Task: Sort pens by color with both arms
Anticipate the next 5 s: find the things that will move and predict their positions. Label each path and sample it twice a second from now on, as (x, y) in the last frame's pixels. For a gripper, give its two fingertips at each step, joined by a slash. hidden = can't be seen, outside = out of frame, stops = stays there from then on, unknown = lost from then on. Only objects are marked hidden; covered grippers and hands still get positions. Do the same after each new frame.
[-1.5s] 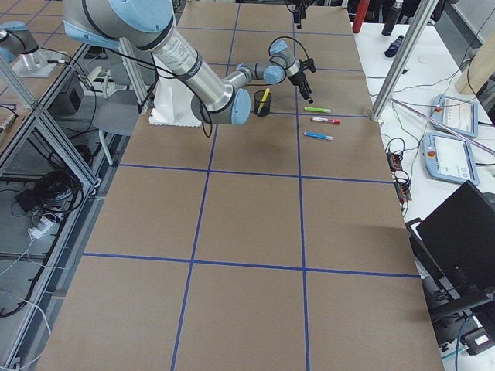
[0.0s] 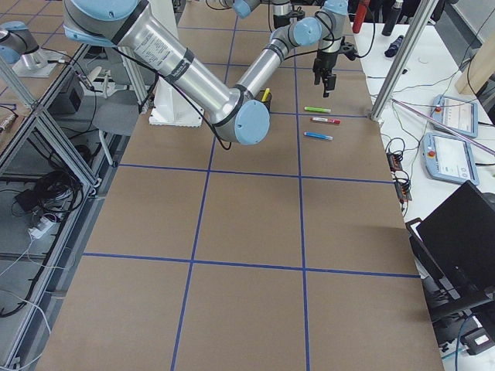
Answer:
robot's left gripper: (286, 47)/(282, 56) (282, 65)/(278, 73) (282, 79)/(277, 87) (275, 87)/(270, 93) (273, 88)/(269, 93) (271, 88)/(268, 94) (269, 89)/(265, 94) stops
robot's right gripper: (317, 84)/(325, 96) (310, 91)/(321, 103) (308, 93)/(318, 105) stops

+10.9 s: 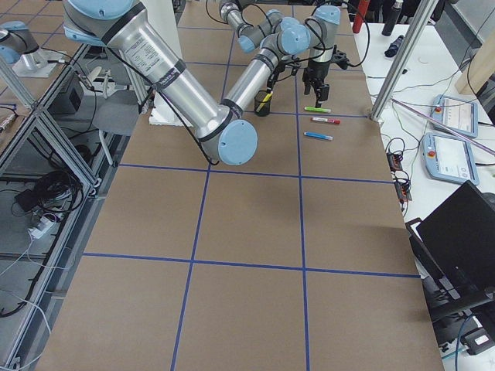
yellow marker: (265, 100) (264, 100) (264, 99) (264, 100) (264, 101) (264, 101) (264, 101) (264, 100) (265, 99) (265, 92) (265, 86)
robot's left gripper: (269, 91)/(268, 93) (268, 90)/(267, 91) (268, 89)/(267, 90) (268, 88)/(266, 91) (268, 89)/(266, 91) (269, 89)/(267, 92) (271, 92)/(269, 95) (271, 92)/(269, 95) (270, 93)/(269, 95) (270, 91)/(269, 92) (269, 78)/(267, 79)

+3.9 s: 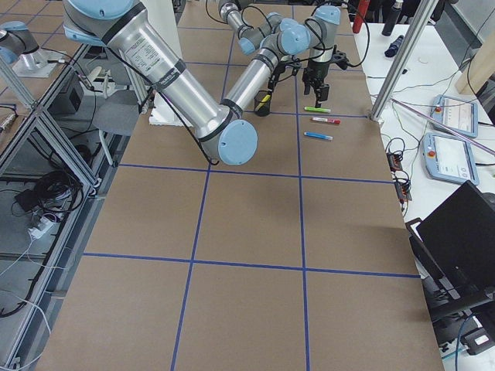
yellow marker: (265, 100) (265, 93) (265, 87) (270, 81) (294, 73) (319, 66) (334, 67) (334, 78) (330, 86) (323, 92) (318, 97)
robot's left gripper: (270, 93)/(269, 95) (270, 92)/(269, 93) (268, 80)/(267, 82) (278, 59)/(277, 60) (303, 46)/(302, 47) (322, 41)/(321, 42) (333, 51)/(332, 52) (332, 68)/(332, 69) (322, 80)/(322, 82) (320, 80)/(319, 85) (318, 78)/(315, 87)

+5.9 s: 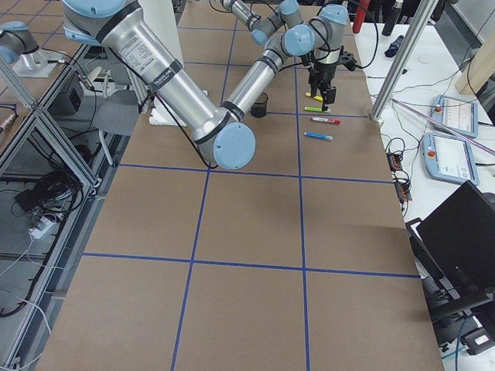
robot's left gripper: (314, 60)/(311, 68) (317, 27)/(312, 36) outside/(307, 7) outside outside outside stops
robot's right gripper: (314, 99)/(325, 112) (320, 122)/(333, 137) (320, 161)/(332, 180) (299, 198)/(306, 221) (290, 209)/(296, 232) (291, 210)/(296, 234) (290, 211)/(295, 235) (288, 213)/(293, 238) (286, 216)/(291, 241) stops

